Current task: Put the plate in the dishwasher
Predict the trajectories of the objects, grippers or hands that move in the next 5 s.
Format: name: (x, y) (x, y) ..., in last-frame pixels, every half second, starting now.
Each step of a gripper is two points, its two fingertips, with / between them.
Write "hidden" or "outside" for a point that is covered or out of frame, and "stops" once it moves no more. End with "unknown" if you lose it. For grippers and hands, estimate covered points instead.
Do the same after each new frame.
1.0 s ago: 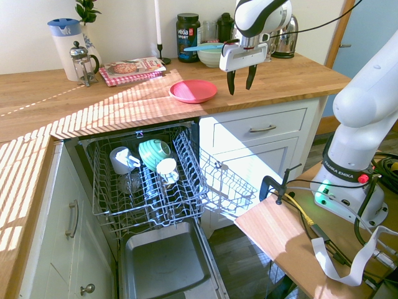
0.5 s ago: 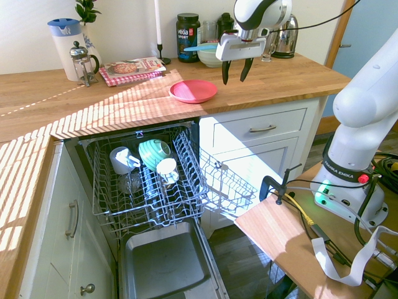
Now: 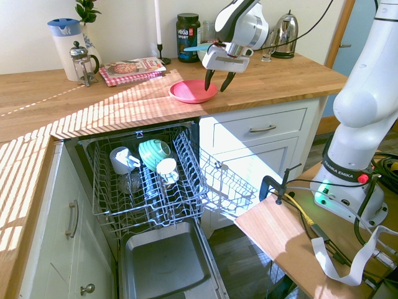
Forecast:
pink plate: (193, 91) (193, 91) (193, 91) (192, 92) (190, 93) (160, 53) (104, 89) (117, 144) (124, 178) (131, 185) (134, 184)
robot gripper: (206, 90)/(222, 92) (205, 90)/(219, 90) (203, 90)/(216, 89) (204, 90)/(213, 87) (206, 89)/(209, 86) (171, 36)/(174, 34) (106, 60)/(108, 59) (103, 131)/(106, 130) (104, 172)/(106, 170) (109, 181)/(110, 179) (110, 181)/(112, 179)

